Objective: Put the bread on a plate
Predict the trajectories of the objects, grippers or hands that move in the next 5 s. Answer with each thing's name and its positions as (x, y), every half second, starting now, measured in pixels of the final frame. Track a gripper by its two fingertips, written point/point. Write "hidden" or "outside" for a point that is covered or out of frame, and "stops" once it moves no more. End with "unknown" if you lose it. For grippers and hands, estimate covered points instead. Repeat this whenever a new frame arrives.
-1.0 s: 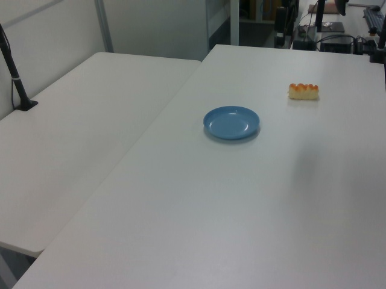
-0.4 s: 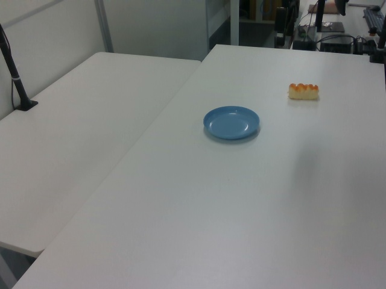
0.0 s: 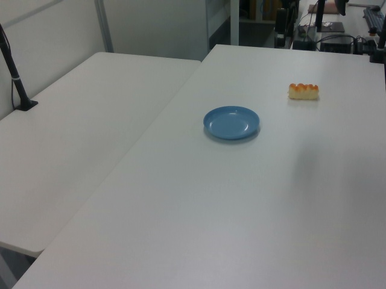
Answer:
golden bread roll: (303, 92) (303, 92) (303, 92) (303, 92) (303, 92) (303, 92) (302, 91) (294, 85) (268, 83) (242, 93) (231, 109)
gripper: (289, 37)/(281, 46) (289, 44)/(285, 54) (297, 47)/(294, 58) (310, 64)/(310, 75) (311, 78)/(312, 91) (307, 83)/(309, 96) (305, 89)/(306, 97) (299, 86)/(299, 92) (272, 82)/(271, 88) (244, 91)/(241, 96) (237, 111)/(234, 117)

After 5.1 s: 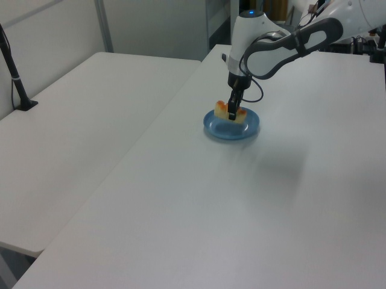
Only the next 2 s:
golden bread roll: (230, 113) (225, 120) stops
gripper: (235, 113)/(232, 119) (233, 104)/(226, 118) (249, 75)/(241, 86) (279, 45)/(270, 58) (289, 38)/(280, 48)

